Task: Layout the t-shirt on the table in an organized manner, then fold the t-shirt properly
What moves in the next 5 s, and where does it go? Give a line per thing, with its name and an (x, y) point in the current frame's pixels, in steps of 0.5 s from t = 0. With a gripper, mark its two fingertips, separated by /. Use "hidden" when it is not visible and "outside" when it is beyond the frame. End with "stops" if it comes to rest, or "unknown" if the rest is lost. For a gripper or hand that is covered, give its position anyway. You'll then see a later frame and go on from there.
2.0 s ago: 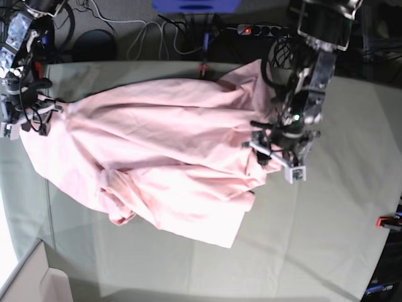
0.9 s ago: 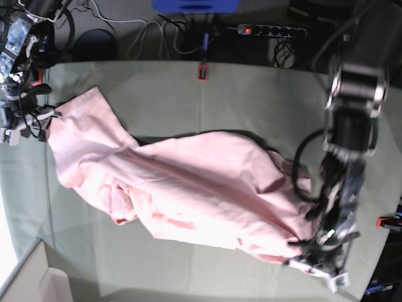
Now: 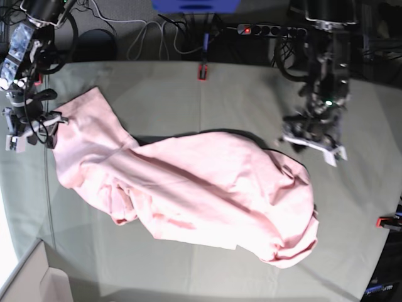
pink t-shirt: (191, 187) (191, 187) (196, 185) (218, 172) (229, 164) (229, 164) (229, 164) (227, 166) (221, 176) (223, 175) (225, 174)
robot's left gripper: (310, 140)/(294, 149) (282, 157)/(266, 165) (286, 150)/(285, 151) (377, 129)/(376, 130) (373, 97)/(372, 97) (367, 107)/(361, 110) (388, 102)/(373, 113) outside/(398, 138) outside outside outside/(391, 120)
robot's right gripper: (53, 144)/(37, 141) (59, 139)/(43, 136) (59, 133)/(43, 130) (60, 136)/(44, 133) (71, 152)/(54, 151) (131, 207)/(110, 210) (149, 221)/(129, 223) (144, 216)/(143, 217) (127, 282)/(126, 282) (98, 265)/(75, 260) (114, 184)/(92, 186)

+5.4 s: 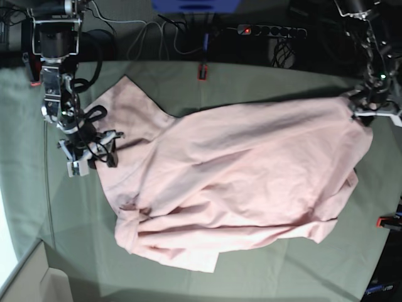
pink t-shirt: (226, 174) (225, 174) (221, 175) (217, 176) (217, 176) (211, 180) (200, 187) (194, 189) (195, 186) (197, 184) (198, 197)
robot's left gripper: (383, 105)/(368, 121) (380, 95)/(363, 109) (384, 108)/(367, 123) (354, 125)/(335, 138) (343, 140)/(342, 140) (350, 186)/(350, 186) (358, 215)/(348, 224) (366, 173)/(350, 185) (348, 144)/(333, 155) (332, 151)/(331, 152) (369, 172)/(368, 172)
robot's right gripper: (116, 163)/(99, 165) (103, 148)/(102, 148) (49, 174)/(48, 173) (54, 172)/(53, 172) (55, 170)/(53, 170) (55, 170)/(53, 170) (57, 167)/(56, 167) (70, 169)/(68, 169) (75, 162)/(74, 162) (70, 154)/(68, 154) (49, 163)/(47, 163)

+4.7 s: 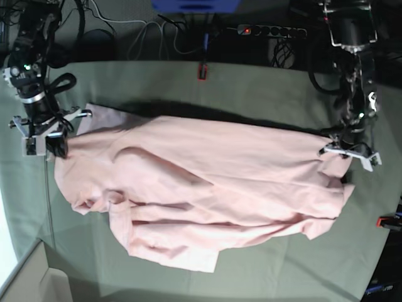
pink t-shirt: (197, 182) (199, 206) (196, 256) (170, 289) (151, 296) (182, 232) (192, 210) (192, 206) (192, 204) stops
robot's left gripper: (345, 154)/(344, 154) (375, 206)/(374, 206) outside outside outside (351, 213)/(350, 214) (359, 155)/(358, 155) (353, 154)/(352, 155) (350, 153)/(350, 154) (350, 153)/(349, 153) (347, 144)/(346, 145)
robot's right gripper: (63, 154)/(61, 154) (39, 188)/(37, 188) outside outside outside (47, 201)/(46, 202) (48, 162)/(47, 162) (77, 175)/(62, 180) (64, 129)/(42, 131) (77, 139)/(57, 138) (73, 133)/(72, 133)

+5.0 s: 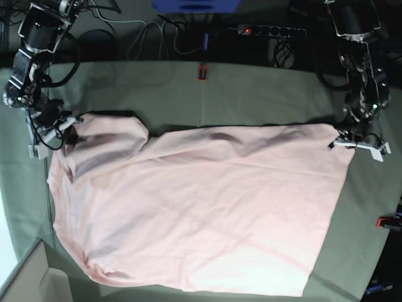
pink t-shirt: (192, 203) (191, 192) (191, 183) (191, 175) (194, 166) (196, 164) (199, 163) (200, 160) (201, 171) (200, 181) (198, 189)
robot's left gripper: (347, 144)/(346, 145) (351, 134)/(351, 135) (350, 128)/(350, 128) (358, 115)/(357, 116) (358, 103)/(357, 104) (362, 106)/(361, 106) (369, 94)/(368, 95) (369, 95)/(368, 95) (369, 103)/(369, 103) (364, 153)/(363, 153) (356, 169)/(355, 169)
robot's right gripper: (74, 135)/(73, 135) (62, 96)/(61, 97) (81, 50)/(80, 50) (82, 35)/(81, 35) (83, 33)/(82, 33) (80, 45)/(79, 46) (60, 59)/(59, 59) (61, 59)/(60, 59) (57, 73)/(56, 73) (50, 134)/(49, 134) (65, 156)/(64, 157)

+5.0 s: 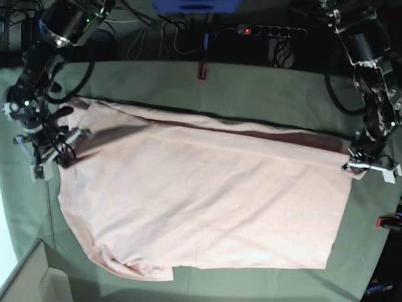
pink t-shirt: (198, 190) (198, 194) (198, 194) (198, 194) (198, 194) (194, 186) (192, 181) (195, 175) (197, 156) stops
robot's left gripper: (356, 170)/(355, 170) (350, 184)/(349, 185) (369, 187)/(353, 202) (361, 147)/(345, 160) (352, 157)/(349, 159) (353, 152)/(351, 153) (373, 156)/(372, 157) (367, 129)/(366, 130) (363, 106)/(362, 107) (367, 103)/(359, 109) (390, 111)/(375, 124)
robot's right gripper: (65, 160)/(64, 160) (67, 175)/(66, 175) (67, 179)/(47, 180) (60, 130)/(41, 131) (71, 110)/(52, 111) (75, 116)/(73, 116) (33, 141)/(31, 142) (42, 107)/(40, 108) (61, 66)/(59, 66) (59, 67)/(45, 69) (32, 99)/(18, 99)

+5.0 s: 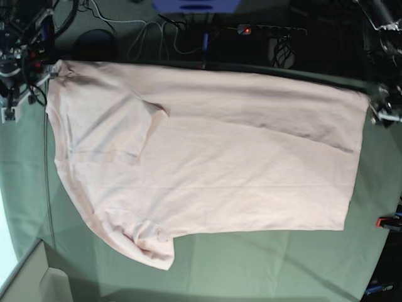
robot's left gripper: (390, 111)/(375, 124) (400, 162)/(385, 176) (386, 193)/(370, 207) (363, 188)/(347, 200) (356, 191)/(338, 202) (357, 199)/(338, 207) (361, 186)/(341, 193) (349, 185)/(347, 186) (346, 203)/(345, 203) (359, 202)/(358, 202) (363, 193)/(362, 193)
robot's right gripper: (32, 99)/(18, 99) (46, 169)/(33, 168) (96, 209)/(82, 209) (93, 213)/(78, 213) (87, 202)/(71, 200) (83, 197)/(77, 197) (82, 197)/(79, 196) (82, 197)/(79, 197) (80, 207)/(77, 207) (80, 201)/(77, 201) (80, 195)/(75, 195)

